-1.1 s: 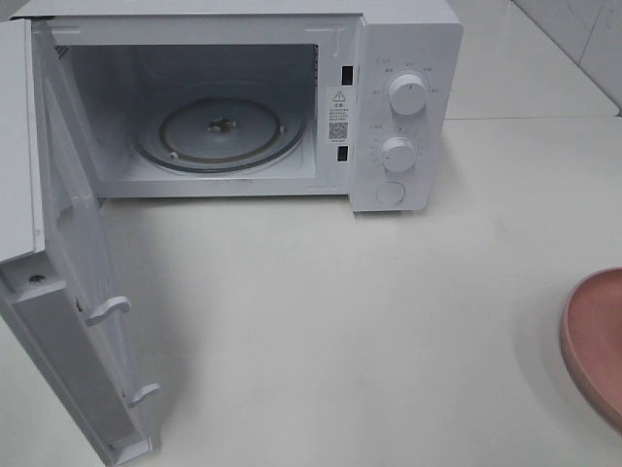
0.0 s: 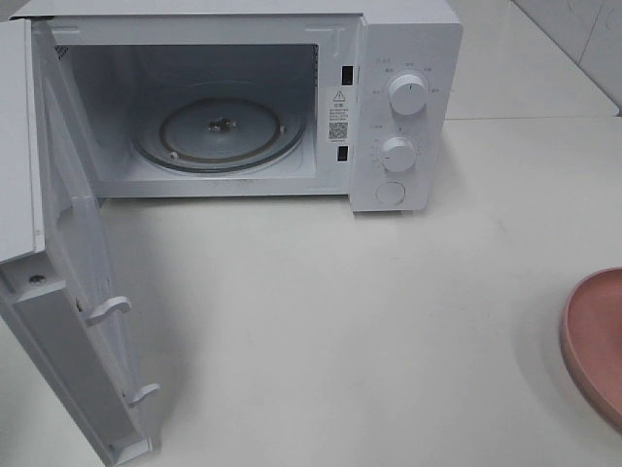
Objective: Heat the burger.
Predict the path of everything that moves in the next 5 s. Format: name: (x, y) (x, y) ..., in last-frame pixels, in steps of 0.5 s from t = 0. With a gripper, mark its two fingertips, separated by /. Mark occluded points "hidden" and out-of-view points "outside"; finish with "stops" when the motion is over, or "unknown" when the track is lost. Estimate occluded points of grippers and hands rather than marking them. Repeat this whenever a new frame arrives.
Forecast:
white microwave door: (72, 233) (72, 233) (72, 233) (93, 222) (124, 206) (180, 156) (195, 131) (196, 123) stops
black robot gripper: outside outside outside outside (74, 181)/(67, 238) (139, 171)/(141, 224) (218, 154)/(233, 198) (276, 123)/(300, 156) (294, 127)/(321, 153) (272, 151)/(313, 175) (188, 204)/(261, 233)

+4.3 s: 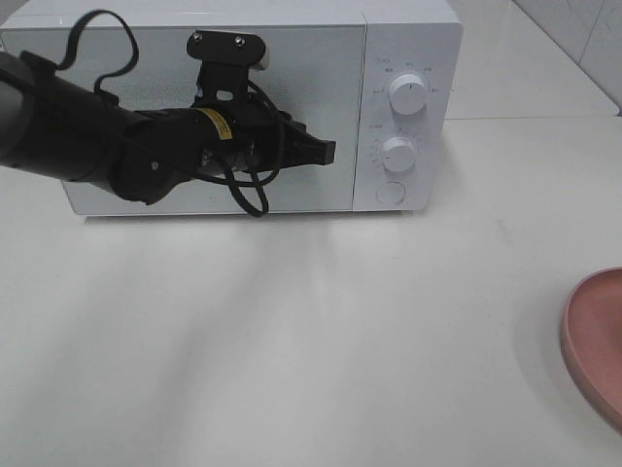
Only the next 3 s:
black robot gripper: (305, 129)/(333, 152) (221, 183)/(281, 210) (138, 236)/(230, 269) outside outside outside outside

